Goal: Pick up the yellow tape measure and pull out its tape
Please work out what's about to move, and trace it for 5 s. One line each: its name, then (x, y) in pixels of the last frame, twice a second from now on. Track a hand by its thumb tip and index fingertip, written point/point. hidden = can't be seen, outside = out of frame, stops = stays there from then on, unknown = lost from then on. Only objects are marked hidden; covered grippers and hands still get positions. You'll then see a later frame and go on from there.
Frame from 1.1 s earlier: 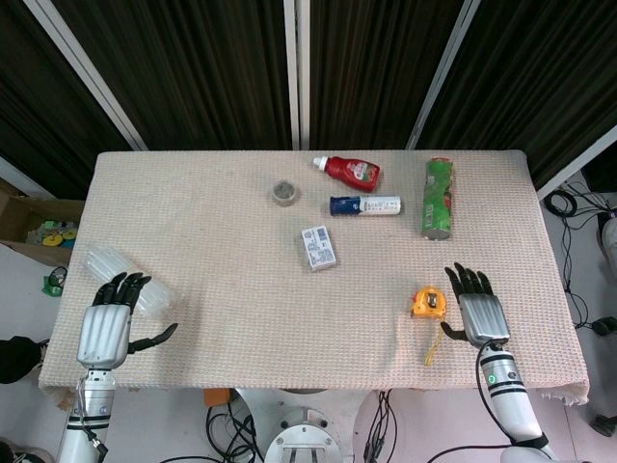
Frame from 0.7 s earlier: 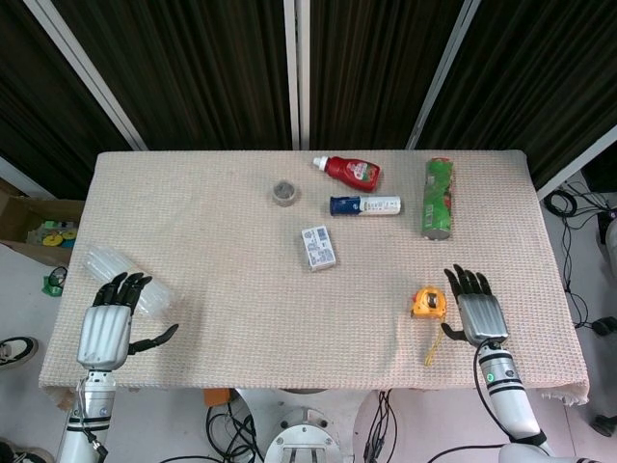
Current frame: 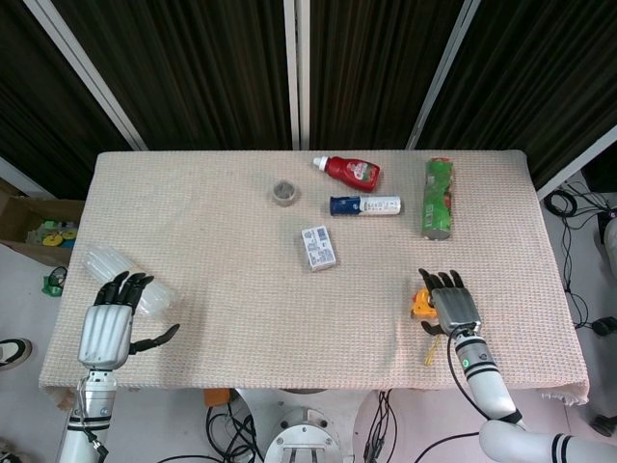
yellow tape measure: (429, 303) (429, 303) (429, 300) (407, 288) (343, 271) (302, 260) (292, 244) stops
left robot hand: (179, 324)/(154, 277) (181, 324)/(156, 277) (182, 324)/(156, 277) (185, 318)/(162, 269) (190, 303)/(173, 250) (213, 278)/(202, 228) (266, 258)/(259, 225) (285, 255)/(284, 230) (286, 252)/(288, 234) (284, 250)/(285, 237) (283, 248)/(282, 238)
right robot hand: (422, 321)/(419, 269) (423, 319)/(421, 276) (423, 314)/(422, 282) (400, 301)/(403, 270) (334, 285)/(340, 252) (293, 274)/(301, 242) (281, 255)/(293, 225) (283, 258)/(292, 225) stops

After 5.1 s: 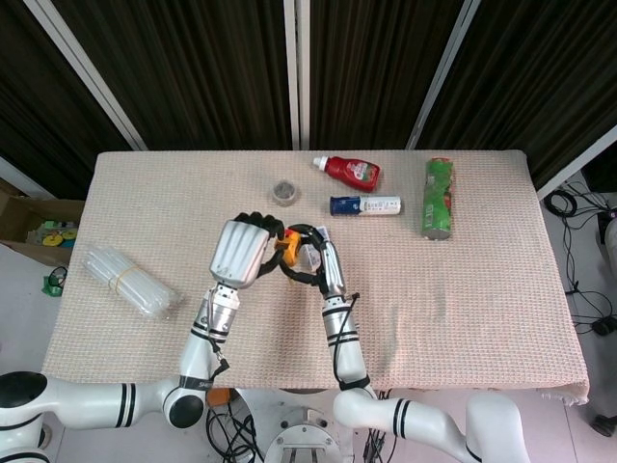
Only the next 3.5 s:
yellow tape measure: (288, 247) (285, 248) (286, 248) (286, 250) (301, 253) (316, 257) (322, 261) (328, 265)
left robot hand: (282, 248)/(281, 238) (279, 242)/(277, 236) (276, 238)/(277, 235) (270, 232)/(269, 230) (224, 217)/(222, 213) (181, 201)/(179, 198) (170, 192)/(169, 188) (163, 186)/(162, 182)
right robot hand: (280, 259)/(288, 228) (276, 260)/(285, 230) (276, 259)/(286, 229) (278, 261)/(287, 231) (292, 265)/(303, 234) (307, 269)/(319, 238) (313, 273)/(323, 241) (320, 279)/(329, 246)

